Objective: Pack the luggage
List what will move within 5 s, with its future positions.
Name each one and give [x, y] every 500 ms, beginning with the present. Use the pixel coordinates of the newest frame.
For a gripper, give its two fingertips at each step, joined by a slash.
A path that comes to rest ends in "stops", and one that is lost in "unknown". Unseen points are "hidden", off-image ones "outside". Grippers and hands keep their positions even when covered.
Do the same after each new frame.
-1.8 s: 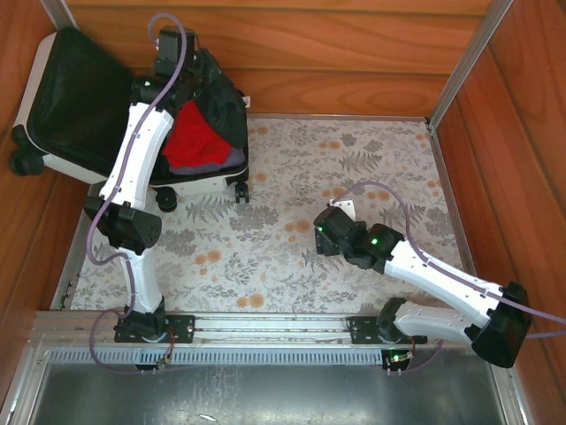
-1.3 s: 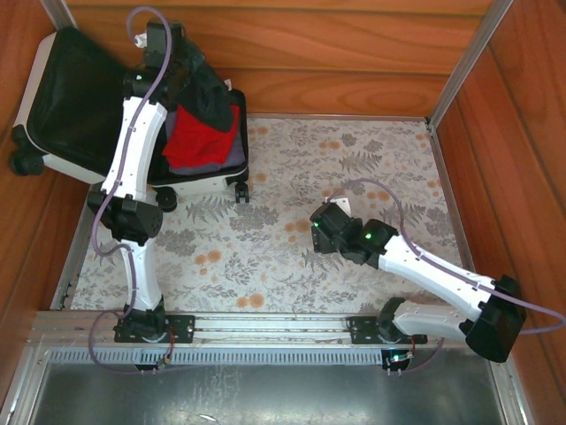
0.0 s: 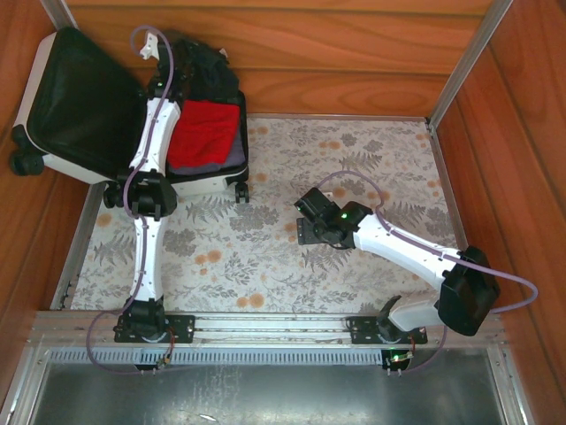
black garment: [205, 73] [206, 100] [200, 116] [196, 121] [193, 126] [193, 126] [193, 126] [196, 125] hidden hidden hidden
white wheeled suitcase: [129, 120] [129, 120] [129, 120] [129, 120] [129, 120] [129, 120] [130, 120] [165, 117] [195, 128] [200, 133] [205, 133]
robot's left gripper: [185, 39]/[186, 38] [187, 80]/[187, 78] [183, 117]/[189, 86] [163, 167]/[176, 136] [57, 141]/[98, 122] [9, 165]/[49, 148] [37, 153]/[61, 141] [84, 124]/[91, 121] [291, 100]/[326, 128] [39, 146]/[78, 128] [111, 183]/[124, 172]
robot's right gripper: [304, 230]/[331, 228] [302, 231]/[329, 229] [307, 238]/[333, 238] [298, 239]/[323, 239] [291, 228]/[317, 226] [277, 210]/[304, 206] [276, 211]/[302, 206] [279, 209]/[306, 203] [323, 216]/[356, 218] [290, 188]/[322, 185] [252, 179]/[281, 173]

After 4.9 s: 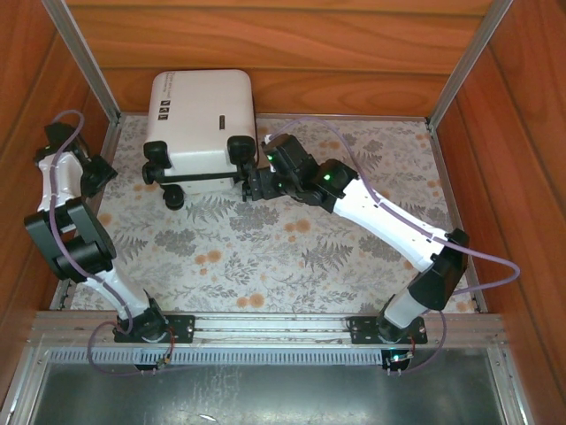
white wheeled suitcase: [200, 133] [224, 132] [274, 137] [285, 138] [285, 138] [285, 138] [284, 138] [280, 138] [272, 140] stops
robot's left gripper: [102, 187]/[115, 176] [156, 166]/[169, 160] [228, 179]/[249, 178] [238, 213]/[260, 218] [250, 210]/[271, 217] [252, 211]/[272, 219] [253, 214]/[273, 221] [243, 211]/[264, 221] [240, 210]/[253, 223] [256, 196]/[265, 208] [262, 195]/[268, 204]
robot's right gripper: [252, 180]/[281, 174] [275, 186]/[303, 181] [290, 180]/[324, 171] [312, 189]/[340, 175] [303, 194]/[327, 179] [309, 188]/[332, 171] [309, 190]/[317, 184] [292, 185]/[301, 176] [276, 182]/[285, 173] stops

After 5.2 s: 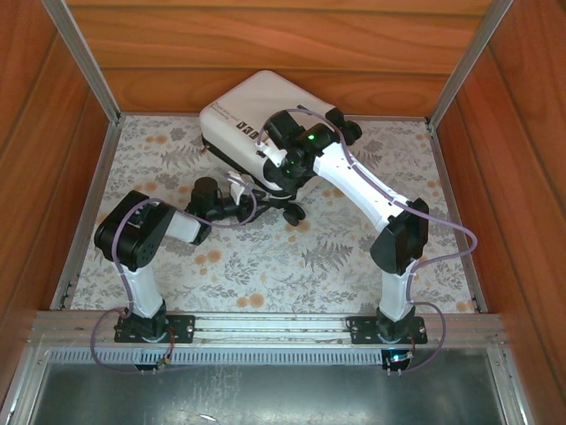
white wheeled suitcase: [273, 139] [273, 139] [272, 139] [268, 143] [265, 146] [257, 145] [248, 145] [243, 151] [238, 157] [246, 161] [250, 163]
robot's left gripper: [267, 195]/[272, 204] [277, 196]/[279, 200] [272, 198]/[272, 198] [264, 204]/[264, 205] [269, 212]/[269, 212] [280, 213]/[280, 213] [270, 202]/[271, 202] [285, 202]/[286, 202] [299, 196]/[299, 197] [308, 199]/[308, 199] [315, 204]/[316, 204]
robot's right gripper: [278, 183]/[287, 174] [278, 182]/[287, 173] [272, 182]/[282, 174] [258, 189]/[269, 184] [263, 197]/[273, 188] [259, 202]/[267, 193] [240, 200]/[250, 193] [200, 211]/[212, 207] [190, 207]/[203, 204] [189, 208]/[214, 202] [280, 170]/[310, 165]

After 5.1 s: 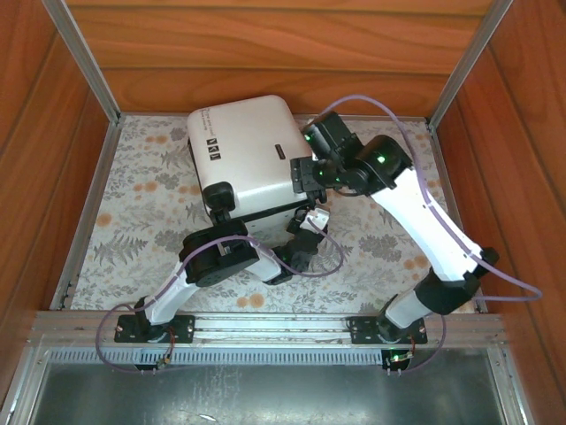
white wheeled suitcase: [250, 163] [250, 163] [250, 163] [248, 163] [237, 159] [224, 155] [212, 156] [202, 159] stops
robot's left gripper: [315, 204]/[316, 204] [315, 205]/[316, 205] [315, 206]/[315, 206] [316, 204]/[316, 204] [305, 200]/[305, 200] [286, 196]/[286, 196] [305, 204]/[331, 217] [312, 207]/[337, 232] [172, 182]/[211, 196] [186, 215]/[219, 224] [197, 207]/[226, 215]
robot's right gripper: [293, 175]/[323, 172] [307, 186]/[333, 183] [306, 194]/[319, 191] [301, 194]/[314, 191] [281, 194]/[294, 193] [252, 195]/[265, 198] [200, 217]/[227, 211] [299, 179]/[331, 169] [311, 203]/[335, 195] [262, 223]/[277, 210] [255, 226]/[269, 211]

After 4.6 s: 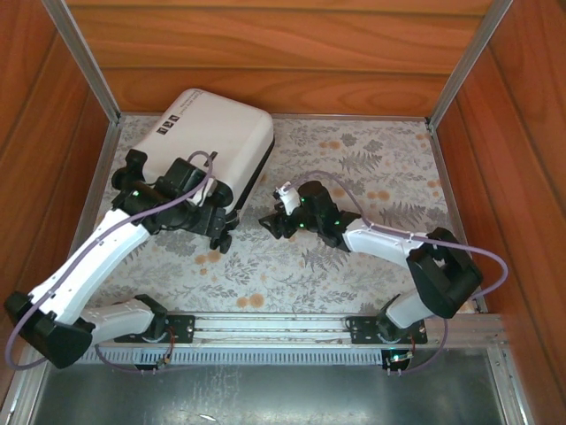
robot's left gripper: [191, 215]/[224, 224] [198, 207]/[223, 214] [215, 210]/[227, 213] stops
robot's right gripper: [259, 222]/[274, 209] [254, 226]/[269, 211] [244, 234]/[257, 218] [238, 228]/[247, 215] [237, 219]/[241, 213] [239, 217]/[240, 215] [235, 224]/[245, 211] [233, 229]/[246, 216] [240, 217]/[245, 212] [290, 176]/[297, 175] [270, 215]/[282, 205]

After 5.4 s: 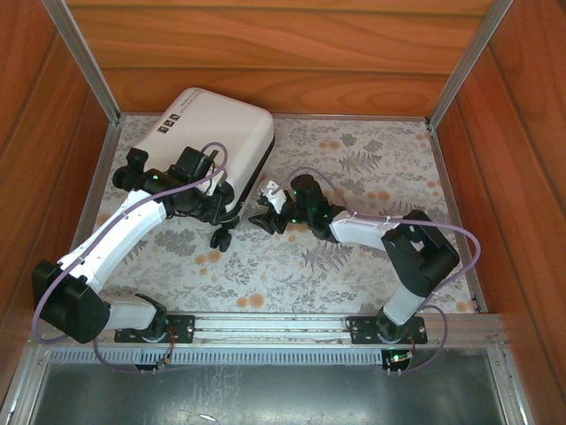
white wheeled suitcase: [202, 158] [202, 158] [202, 158] [211, 167] [221, 175] [231, 182] [239, 184] [232, 184] [229, 184] [235, 182] [240, 181]
robot's left gripper: [211, 208]/[223, 212] [210, 209]/[223, 212] [210, 209]/[223, 213] [210, 209]/[223, 213] [215, 221]/[225, 231] [219, 234]/[226, 248] [226, 234]/[232, 249] [224, 233]/[230, 249] [225, 233]/[231, 256] [152, 195]/[191, 211] [98, 198]/[129, 183]
robot's right gripper: [249, 220]/[257, 204] [239, 218]/[245, 203] [240, 211]/[242, 205] [241, 207]/[241, 207] [265, 199]/[265, 199] [317, 182]/[317, 182] [320, 173]/[320, 173] [310, 163]/[310, 163] [297, 155]/[297, 155] [311, 143]/[311, 143] [311, 153]/[311, 153]

